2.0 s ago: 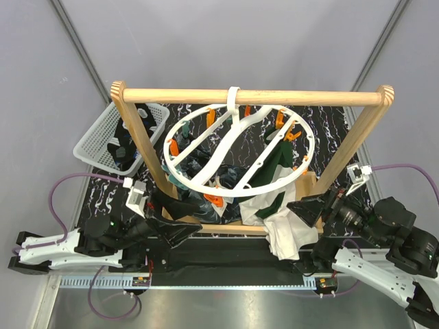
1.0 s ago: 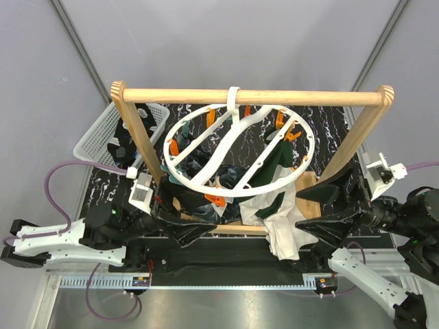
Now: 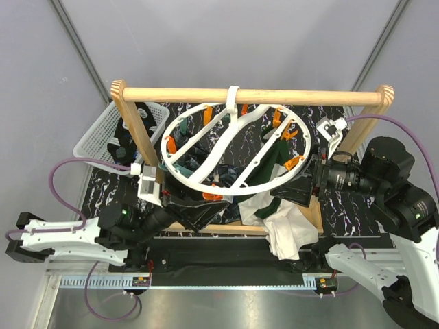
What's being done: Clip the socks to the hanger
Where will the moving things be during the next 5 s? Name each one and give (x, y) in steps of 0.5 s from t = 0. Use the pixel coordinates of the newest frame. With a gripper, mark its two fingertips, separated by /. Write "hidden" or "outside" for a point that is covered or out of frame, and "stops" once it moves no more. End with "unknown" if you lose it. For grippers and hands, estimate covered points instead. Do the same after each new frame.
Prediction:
white round clip hanger: (236, 147) (238, 148) (238, 149) (238, 149) (239, 148) (239, 147) (239, 146) (239, 146) (238, 143) stops
robot's left gripper: (225, 186)/(229, 202) (245, 193)/(248, 199) (236, 204)/(244, 220) (252, 226)/(269, 247) (280, 181)/(301, 205) (288, 174)/(310, 195) (288, 174)/(310, 194) (289, 173)/(311, 194) (290, 172)/(311, 192) (278, 177)/(296, 197) (266, 208)/(276, 234)
robot's right gripper: (270, 188)/(275, 178) (284, 178)/(295, 167) (298, 183)/(315, 169) (299, 181)/(315, 164) (302, 171)/(316, 158) (299, 168)/(313, 157) (294, 166)/(310, 151) (291, 161)/(305, 147) (292, 154)/(296, 150) (296, 149)/(296, 149) (296, 152)/(296, 152)

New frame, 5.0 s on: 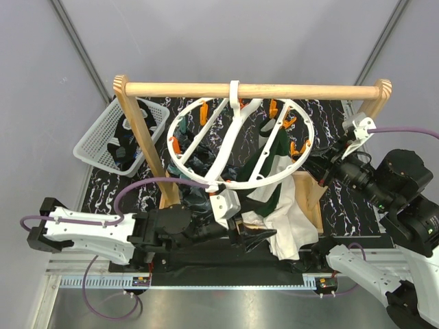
robot's left gripper: (267, 207)/(277, 231) (287, 193)/(308, 223) (288, 173)/(300, 189) (293, 183)/(299, 193) (297, 177)/(300, 182) (300, 160)/(304, 163) (301, 159)/(305, 162) (302, 162)/(306, 165) stops
robot's right gripper: (296, 152)/(296, 152) (292, 172)/(292, 171) (292, 179)/(293, 179) (291, 180)/(291, 180) (292, 179)/(297, 171) (297, 176)/(313, 163) (300, 170)/(316, 156) (314, 159)/(330, 148) (301, 159)/(317, 147) (298, 153)/(310, 144) (297, 152)/(305, 146)

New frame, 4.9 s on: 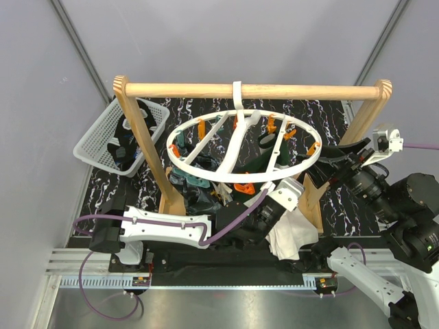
white round clip hanger: (244, 145) (240, 144) (239, 143) (239, 143) (239, 144) (239, 144) (239, 144) (236, 144) (230, 143) stops
robot's left gripper: (303, 163)/(307, 166) (297, 161)/(312, 172) (286, 211)/(297, 237) (254, 216)/(258, 247) (229, 124)/(250, 156) (151, 43)/(188, 60) (80, 39)/(111, 35) (40, 69)/(62, 54) (104, 125)/(120, 115) (109, 165)/(121, 157) (117, 162)/(123, 161)
robot's right gripper: (297, 152)/(308, 144) (301, 146)/(301, 146) (301, 144)/(302, 143) (303, 145)/(303, 145) (304, 147)/(304, 147) (303, 148)/(303, 148) (303, 150)/(303, 150) (298, 154)/(299, 153) (291, 157)/(291, 156) (292, 163)/(293, 163) (291, 167)/(291, 167)

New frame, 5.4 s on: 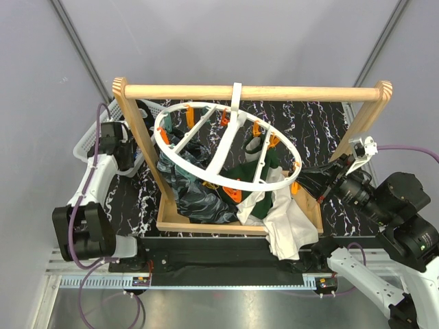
black sock with blue and grey marks: (123, 143) (123, 144) (123, 143) (116, 138) (107, 115) (86, 147) (95, 182) (138, 193) (171, 202) (202, 208) (238, 216)
robot's left gripper: (119, 165)/(128, 165) (121, 164)/(127, 164) (118, 155)/(118, 155) (96, 106)/(96, 106) (97, 95)/(97, 95) (37, 69)/(37, 69) (80, 124)/(80, 124) (125, 155)/(125, 155) (162, 170)/(162, 170) (217, 209)/(217, 209) (254, 216)/(254, 216)

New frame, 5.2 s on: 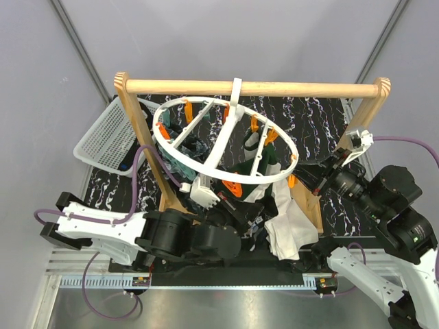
white round clip hanger: (226, 139) (223, 139) (221, 138) (221, 139) (222, 139) (223, 139) (233, 140) stops
black sock with blue and grey marks: (255, 219) (258, 215) (259, 212) (260, 210) (262, 209) (262, 208) (266, 203) (270, 199) (273, 193) (272, 196) (272, 196)
robot's left gripper: (261, 206)/(261, 206) (262, 195)/(262, 195) (267, 184)/(267, 184) (274, 184)/(274, 184) (275, 180)/(275, 180) (277, 178)/(277, 178) (277, 181)/(279, 178) (260, 200)/(278, 192) (265, 214)/(285, 222) (244, 229)/(256, 246) (230, 240)/(235, 263)
robot's right gripper: (288, 163)/(289, 162) (283, 165)/(284, 164) (280, 165)/(280, 165) (279, 165)/(279, 165) (282, 165)/(282, 165) (282, 165)/(283, 165) (282, 171)/(290, 165) (294, 180)/(311, 171) (297, 191)/(316, 179) (292, 196)/(311, 184) (287, 202)/(297, 188)

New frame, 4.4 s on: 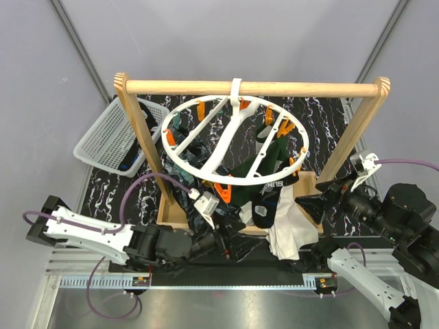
black sock with blue and grey marks: (272, 196) (272, 196) (272, 195) (273, 184) (275, 176) (273, 172) (274, 176) (274, 190) (274, 193) stops
robot's left gripper: (245, 226)/(260, 239) (238, 248)/(243, 268) (208, 209)/(212, 241) (205, 200)/(211, 216) (236, 205)/(255, 229) (235, 189)/(262, 213) (234, 190)/(260, 210) (236, 193)/(265, 215) (203, 181)/(225, 201) (223, 197)/(241, 226) (224, 180)/(243, 209)
robot's right gripper: (295, 196)/(314, 184) (288, 195)/(301, 185) (283, 195)/(294, 182) (279, 162)/(280, 162) (287, 148)/(290, 148) (286, 139)/(291, 139) (284, 149)/(300, 146) (291, 177)/(308, 167) (292, 187)/(308, 175) (289, 190)/(304, 177) (288, 204)/(297, 185)

